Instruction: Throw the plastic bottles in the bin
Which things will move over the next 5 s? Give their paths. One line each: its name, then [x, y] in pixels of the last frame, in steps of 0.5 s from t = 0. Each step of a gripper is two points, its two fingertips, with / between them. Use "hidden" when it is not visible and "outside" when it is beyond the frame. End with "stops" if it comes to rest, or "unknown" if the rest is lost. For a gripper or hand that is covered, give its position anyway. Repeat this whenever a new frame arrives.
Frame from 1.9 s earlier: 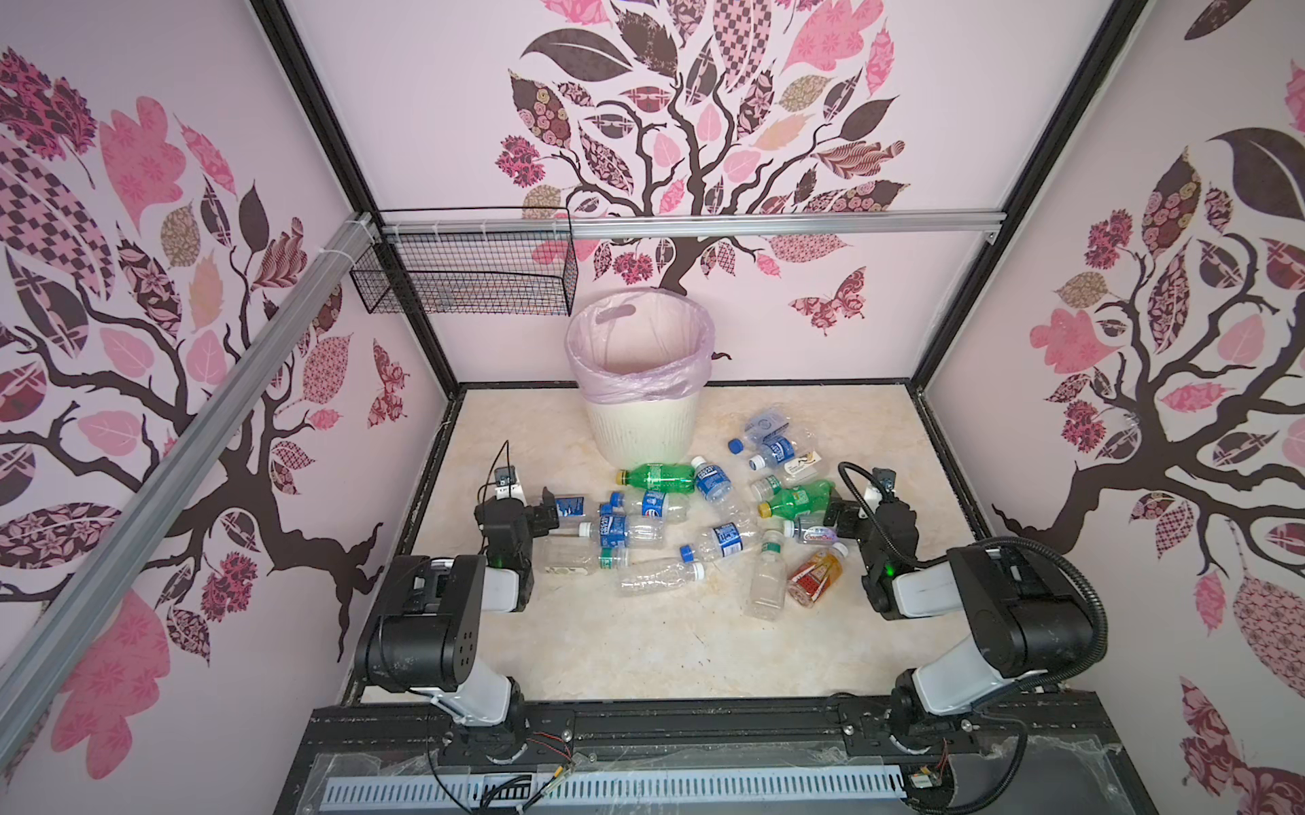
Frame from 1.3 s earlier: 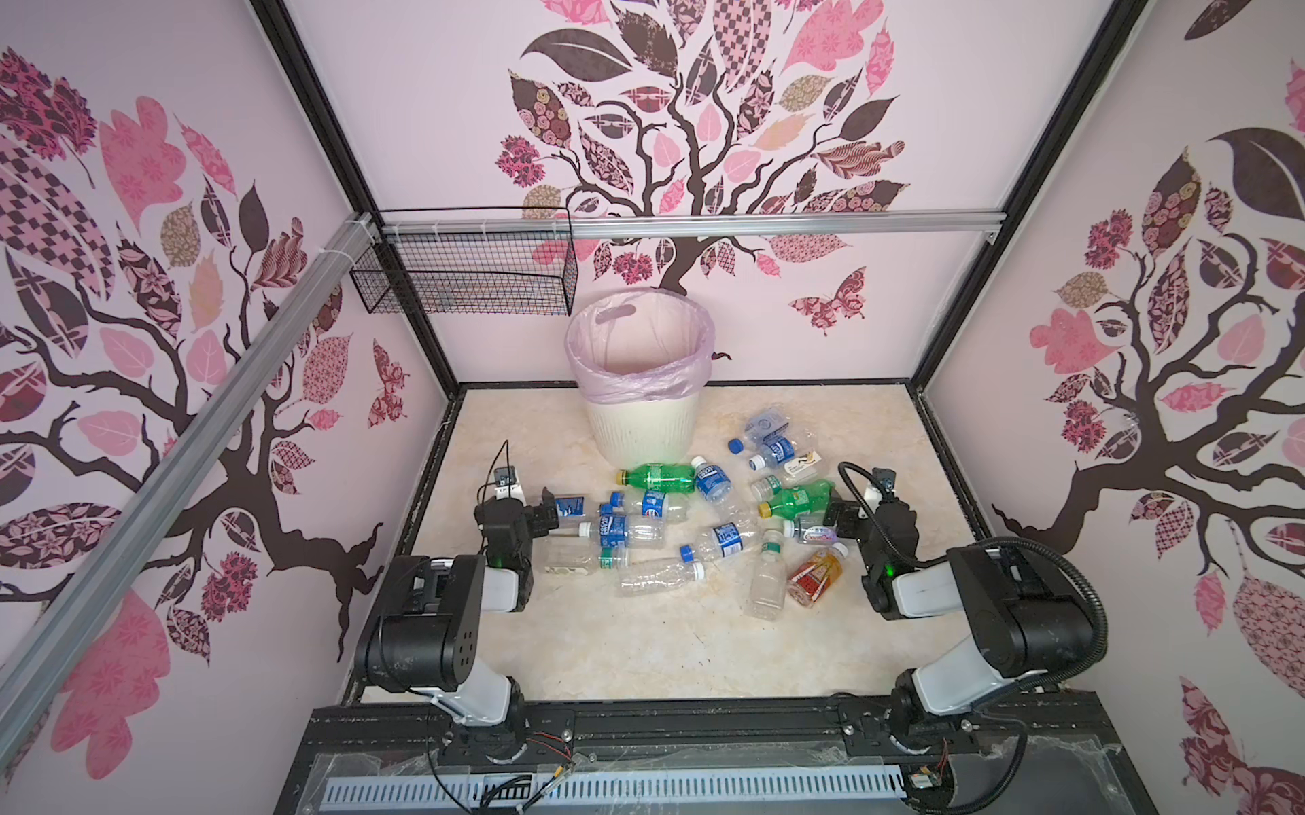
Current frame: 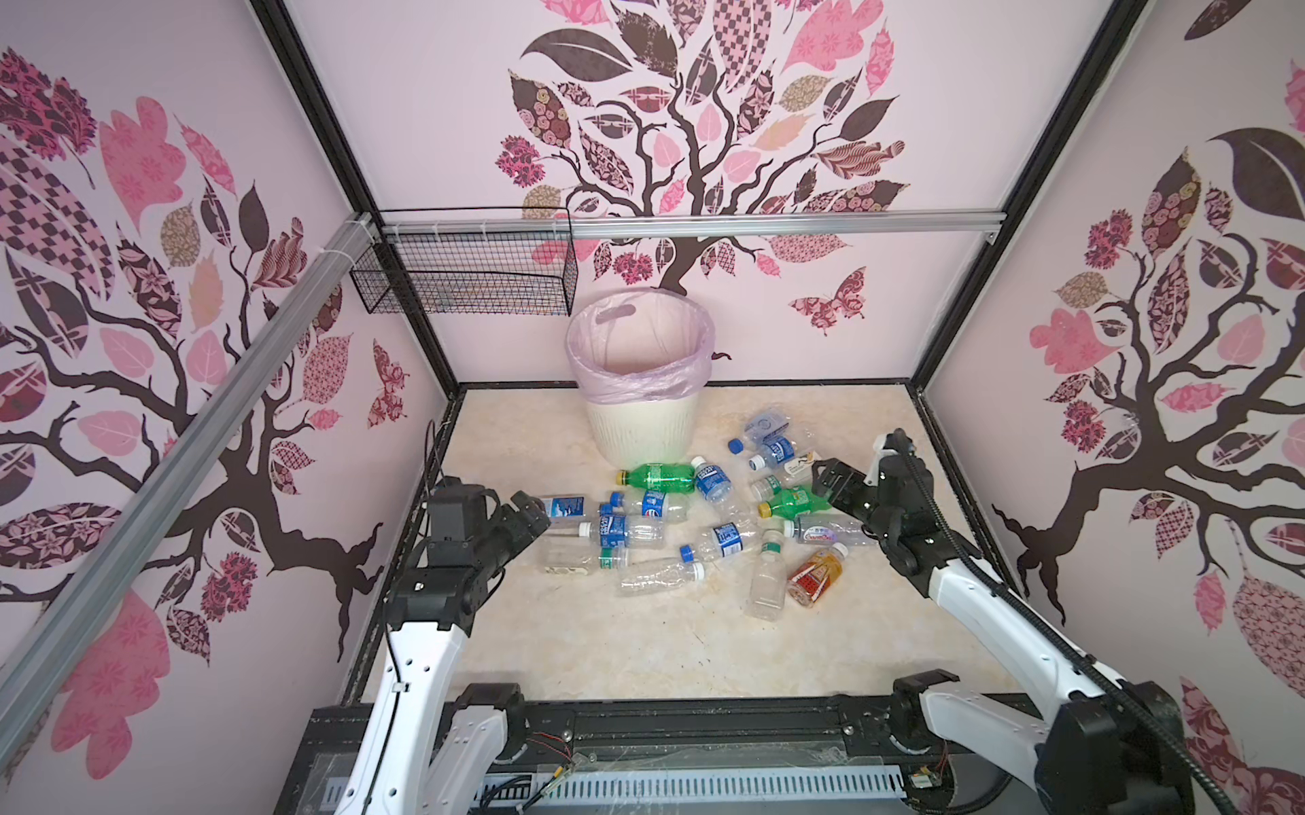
clear square bottle with green cap: [571, 556] [571, 556] [571, 556] [572, 557] [574, 561] [577, 566] [573, 570] [571, 536] [604, 499] [634, 474] [640, 461]
robot's left gripper: [502, 540]/[543, 504] [519, 603]/[552, 553] [536, 601]/[557, 549] [545, 580]/[563, 533] [549, 581]/[566, 541] [550, 579]/[566, 547] [550, 574]/[563, 550] [545, 531]/[563, 510] [599, 463]/[619, 448] [615, 451]/[633, 437] [619, 446]/[635, 431]
robot's right gripper: [813, 465]/[852, 485] [720, 510]/[770, 497] [690, 518]/[738, 486] [675, 519]/[720, 483] [672, 515]/[717, 481] [669, 523]/[713, 488] [664, 530]/[709, 497] [643, 523]/[688, 495] [640, 501]/[682, 482] [632, 486]/[665, 470] [625, 468]/[647, 456]

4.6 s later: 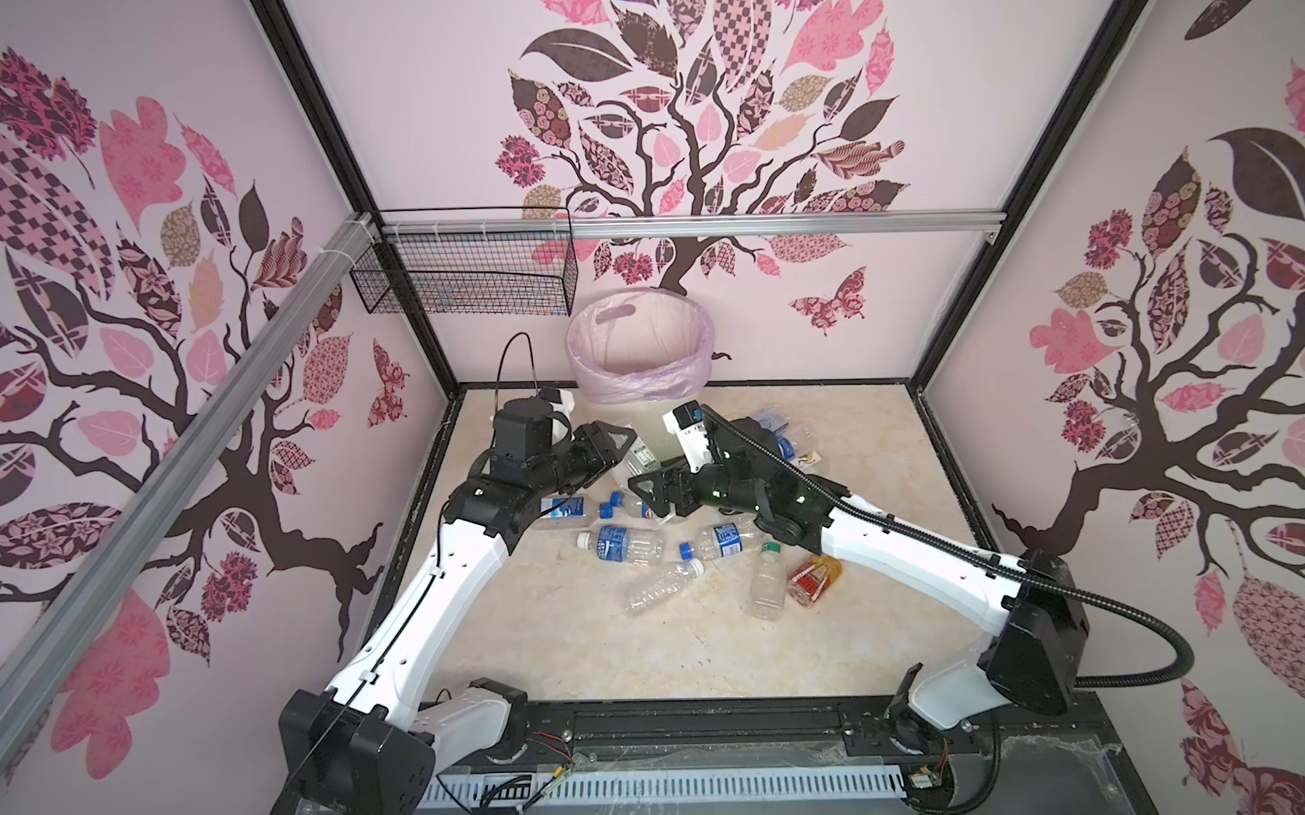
clear square bottle with green cap: [640, 469] [640, 460] [647, 418] [684, 280] [671, 228] hidden hidden hidden hidden hidden hidden
robot's left gripper: [617, 451]/[634, 436] [618, 447]/[635, 431] [571, 405]/[603, 373] [553, 390]/[593, 367] [542, 393]/[587, 373] [543, 403]/[589, 383] [545, 416]/[594, 399] [548, 426]/[597, 410] [532, 419]/[581, 399] [554, 390]/[595, 368] [579, 382]/[614, 360]
robot's right gripper: [630, 482]/[661, 466] [625, 468]/[646, 457] [637, 438]/[659, 429] [678, 287]/[709, 278] [642, 278]/[688, 274] [661, 291]/[711, 290] [695, 326]/[729, 333] [695, 334]/[705, 336] [705, 332]/[712, 333] [715, 333]/[722, 333] [722, 333]/[733, 333]

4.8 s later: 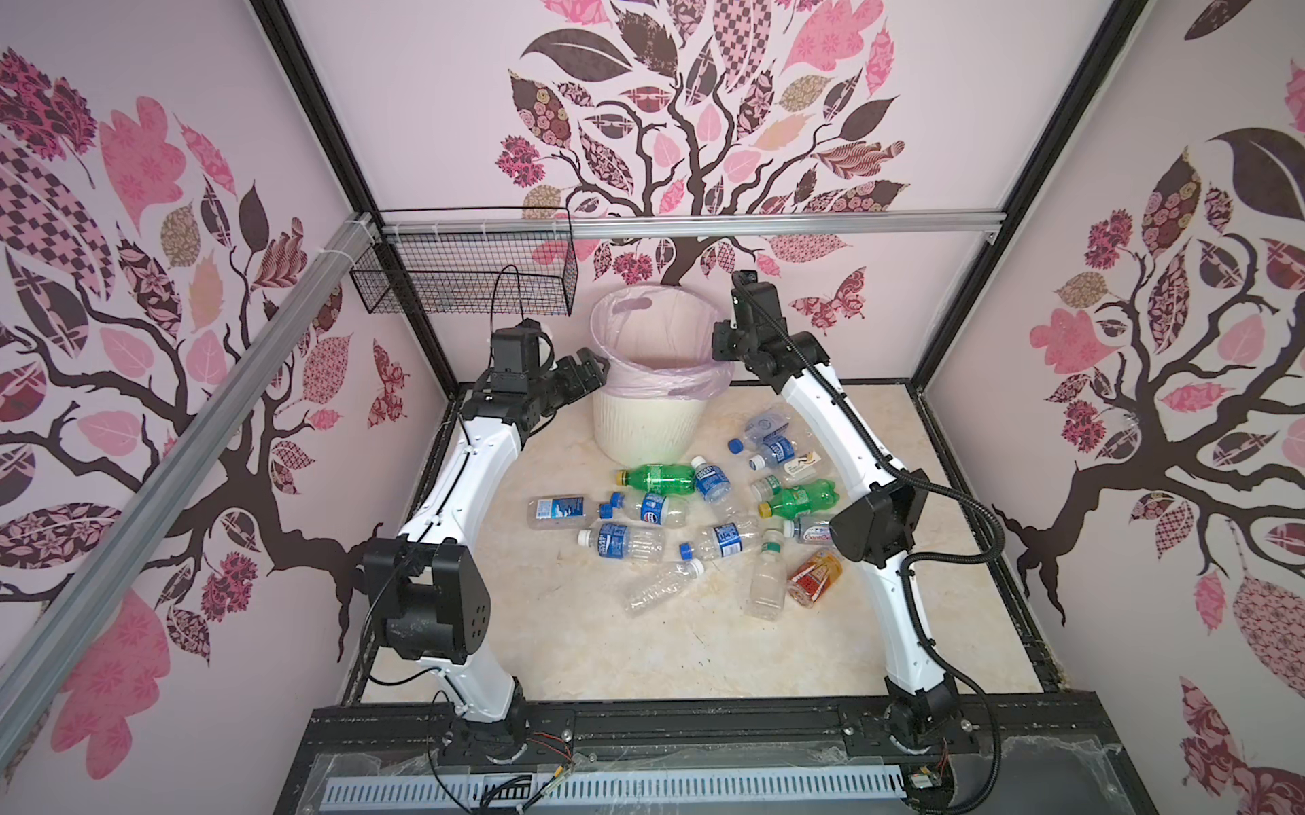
white bin with pink liner: [657, 373] [659, 370] [655, 369] [641, 371] [640, 371] [640, 371] [640, 371] [661, 372] [685, 373] stops
robot's left gripper: [569, 384]/[606, 362] [584, 382]/[619, 361] [593, 396]/[627, 374] [593, 404]/[628, 383] [551, 399]/[583, 375] [540, 419]/[549, 382] [554, 395]/[556, 358] [592, 397]/[597, 360] [616, 405]/[625, 369] [577, 407]/[595, 372] [539, 465]/[575, 430]
robot's right gripper: [722, 333]/[730, 333] [722, 332]/[734, 332] [716, 331]/[734, 330] [703, 328]/[732, 327] [688, 324]/[735, 323] [708, 308]/[758, 308] [710, 349]/[758, 347] [734, 353]/[780, 355] [756, 362]/[801, 370] [764, 378]/[810, 388] [715, 438]/[762, 432]

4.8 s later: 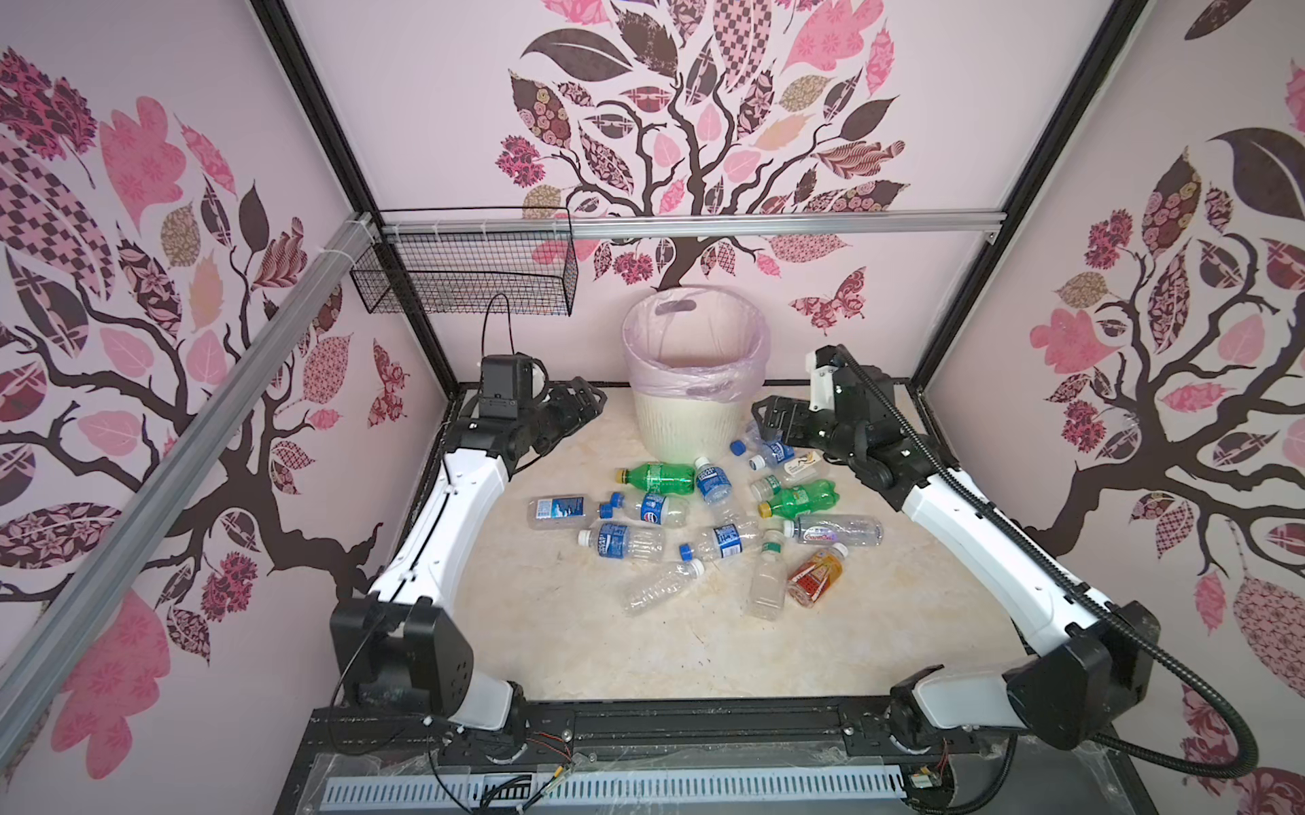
blue-label bottle with blue cap: [569, 509] [569, 509] [569, 509] [569, 509] [569, 506] [568, 497] [567, 489] [611, 467] [643, 458] [652, 450] [657, 442]
robot's left gripper: [565, 425]/[601, 397] [524, 527]/[556, 485] [539, 548]/[563, 502] [543, 536]/[560, 492] [543, 530]/[553, 504] [536, 519]/[545, 496] [533, 486]/[545, 466] [588, 447]/[606, 432] [628, 432]/[646, 419] [633, 428]/[651, 414] [632, 426]/[658, 405]
robot's right gripper: [751, 408]/[797, 413] [661, 510]/[707, 486] [648, 516]/[692, 485] [657, 538]/[699, 506] [658, 529]/[701, 497] [654, 527]/[697, 496] [670, 496]/[716, 476] [683, 469]/[724, 455] [667, 468]/[699, 454] [646, 465]/[670, 455] [650, 457]/[670, 449]

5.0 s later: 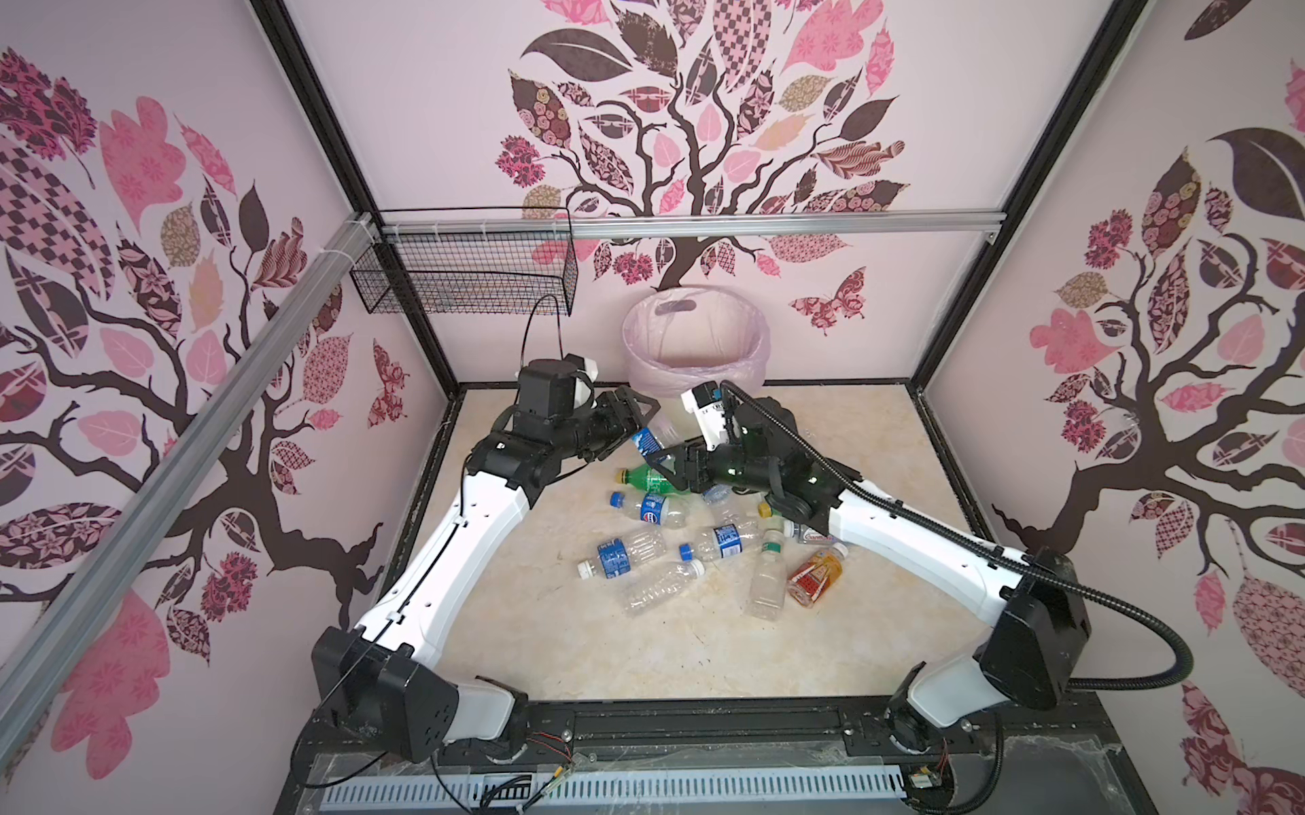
blue-label bottle with blue cap: [657, 442] [703, 331] [773, 228] hidden hidden hidden hidden hidden hidden hidden hidden
robot's left gripper: [632, 426]/[658, 405] [596, 370]/[645, 356] [576, 347]/[630, 343] [561, 354]/[613, 344] [564, 402]/[616, 389] [590, 460]/[640, 450] [622, 496]/[671, 494] [645, 511]/[693, 512] [651, 516]/[699, 518] [664, 528]/[713, 533] [668, 532]/[717, 538]
robot's right gripper: [650, 457]/[670, 449] [688, 366]/[718, 359] [763, 251]/[804, 245] [694, 293]/[749, 285] [712, 283]/[771, 277] [737, 376]/[793, 370] [784, 492]/[839, 494] [801, 551]/[855, 566] [795, 558]/[843, 581] [799, 563]/[837, 585] [800, 560]/[827, 577]

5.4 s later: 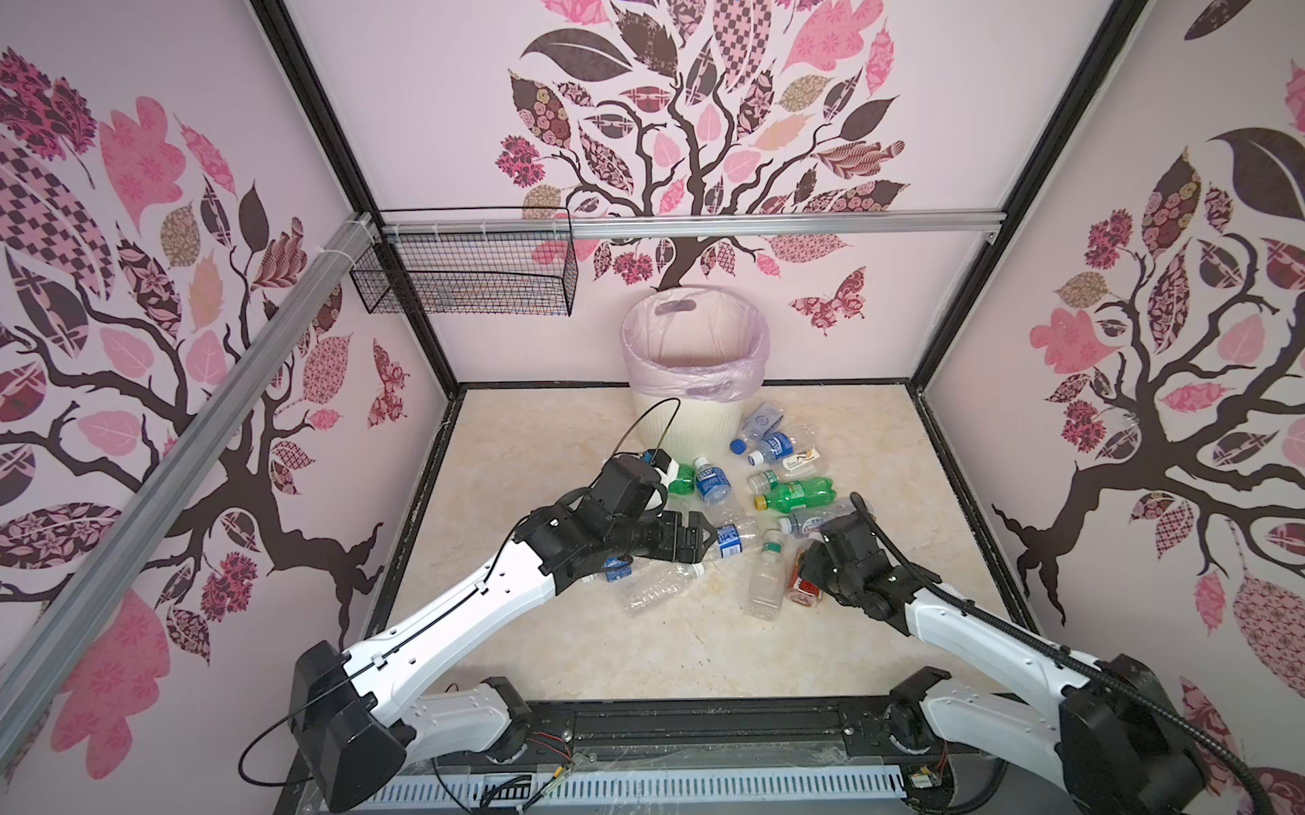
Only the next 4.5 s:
red-label tea bottle: [816, 575] [816, 576] [816, 572] [809, 545] [770, 476] [748, 445] [742, 441] stops
robot's left gripper: [666, 530]/[716, 537] [665, 529]/[714, 535] [664, 528]/[714, 534] [664, 529]/[713, 535] [670, 497]/[717, 499] [688, 489]/[734, 490] [699, 478]/[742, 477] [706, 475]/[748, 473] [713, 479]/[754, 478] [717, 474]/[754, 473]
robot's right gripper: [802, 559]/[825, 573] [798, 560]/[829, 576] [798, 563]/[826, 576] [795, 534]/[818, 546] [756, 450]/[771, 464] [740, 436]/[750, 453] [731, 433]/[739, 450] stops

